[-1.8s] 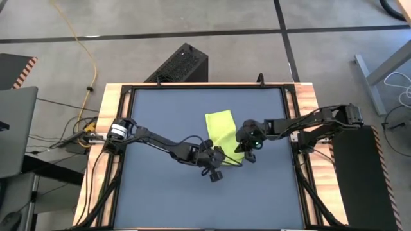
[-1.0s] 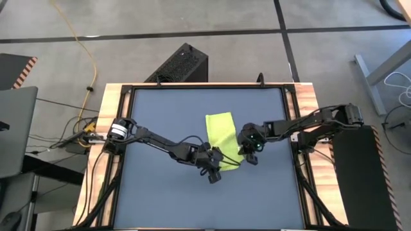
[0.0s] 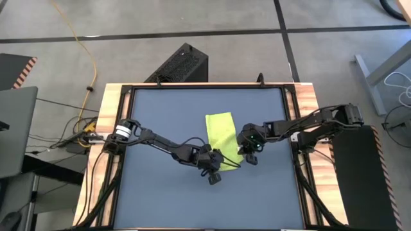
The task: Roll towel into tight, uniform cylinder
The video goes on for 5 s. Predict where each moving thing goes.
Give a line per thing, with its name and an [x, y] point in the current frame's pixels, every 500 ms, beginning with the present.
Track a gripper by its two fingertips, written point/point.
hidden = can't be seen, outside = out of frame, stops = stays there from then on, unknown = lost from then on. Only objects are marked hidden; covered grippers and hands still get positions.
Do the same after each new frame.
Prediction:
yellow-green towel: [223, 142] [223, 141] [223, 141] [223, 141] [223, 141] [223, 141] [223, 142] [223, 144] [223, 144] [230, 150] [229, 155]
robot's left gripper: [221, 165]/[221, 166] [221, 162]/[222, 162] [221, 163]/[221, 163] [221, 159]/[221, 159] [221, 159]/[221, 159] [218, 164]/[218, 164] [220, 168]/[220, 168] [221, 172]/[221, 172] [221, 172]/[221, 172] [221, 173]/[221, 173] [217, 185]/[217, 185]
robot's right gripper: [238, 154]/[238, 153] [238, 154]/[238, 153] [238, 156]/[238, 155] [236, 166]/[236, 166] [236, 169]/[235, 169] [241, 167]/[241, 167] [243, 166]/[243, 166] [244, 161]/[244, 161] [239, 161]/[239, 160] [246, 173]/[245, 172] [238, 177]/[238, 176]

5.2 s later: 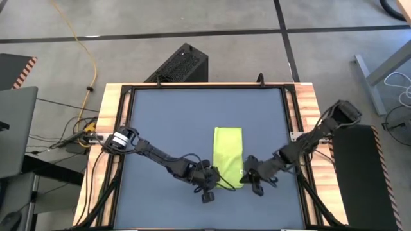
robot's right gripper: [240, 183]/[240, 181] [244, 186]/[243, 180] [241, 187]/[239, 182] [237, 191]/[236, 185] [237, 189]/[236, 183] [238, 188]/[238, 185] [240, 190]/[240, 188] [241, 193]/[241, 188] [241, 190]/[241, 190] [242, 191]/[242, 190] [244, 195]/[244, 194]

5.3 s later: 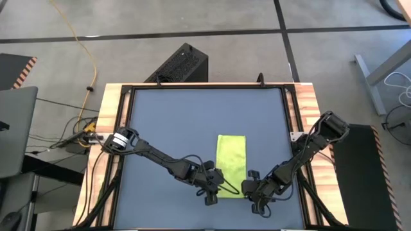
yellow-green towel: [231, 166] [231, 167] [231, 167] [231, 167] [229, 172] [229, 173] [229, 173] [229, 173] [229, 173] [227, 174] [227, 176]
robot's left gripper: [222, 183]/[222, 190] [222, 192]/[221, 198] [218, 193]/[217, 199] [216, 197]/[216, 197] [215, 202]/[215, 202] [215, 201]/[215, 201] [215, 201]/[215, 201] [215, 201]/[215, 201] [215, 200]/[215, 200] [214, 204]/[214, 204] [212, 205]/[212, 206]
robot's right gripper: [245, 199]/[244, 196] [244, 200]/[244, 194] [245, 200]/[244, 194] [246, 197]/[246, 195] [247, 201]/[247, 201] [246, 203]/[245, 198] [247, 208]/[245, 201] [244, 206]/[242, 199] [244, 206]/[242, 199] [243, 202]/[242, 200] [243, 207]/[243, 206]

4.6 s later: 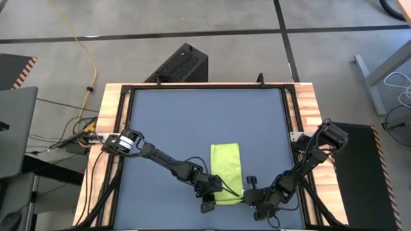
robot's left gripper: [213, 205]/[213, 205] [212, 205]/[212, 207] [213, 204]/[213, 210] [219, 195]/[219, 201] [221, 199]/[221, 205] [218, 207]/[214, 216] [222, 208]/[219, 218] [222, 207]/[220, 215] [222, 207]/[221, 212] [219, 208]/[219, 209] [222, 207]/[222, 207]

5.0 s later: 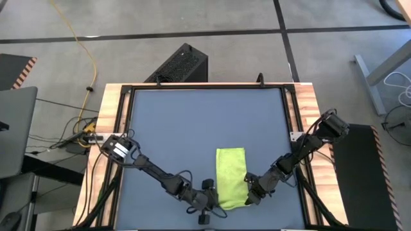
yellow-green towel: [232, 178] [231, 178] [231, 177] [232, 175] [233, 171] [234, 167] stops
robot's left gripper: [222, 207]/[222, 207] [220, 201]/[220, 201] [218, 199]/[218, 199] [218, 198]/[218, 198] [221, 195]/[221, 195] [226, 189]/[226, 189] [223, 186]/[223, 186] stops
robot's right gripper: [248, 204]/[248, 203] [247, 202]/[247, 201] [243, 197]/[244, 196] [246, 192]/[247, 191] [248, 187]/[250, 185] [250, 183]/[252, 181] [250, 183]/[252, 181] [251, 182]/[252, 180] [253, 179]/[254, 174] [253, 196]/[250, 189] [249, 190]/[246, 181]

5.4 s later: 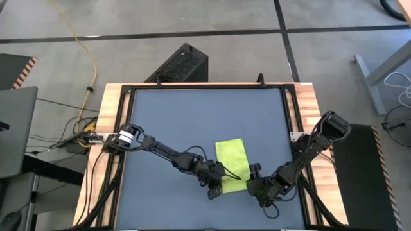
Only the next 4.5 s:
robot's left gripper: [223, 186]/[223, 187] [230, 192]/[228, 198] [227, 188]/[225, 195] [224, 187]/[223, 197] [222, 183]/[222, 189] [221, 194]/[221, 194] [222, 193]/[222, 193] [217, 194]/[217, 194] [216, 192]/[217, 193] [223, 189]/[223, 193]
robot's right gripper: [249, 190]/[247, 182] [247, 187]/[247, 182] [245, 188]/[244, 183] [244, 188]/[244, 183] [246, 191]/[246, 187] [247, 193]/[247, 188] [249, 196]/[249, 193] [249, 196]/[249, 195] [249, 193]/[249, 193] [248, 190]/[248, 190]

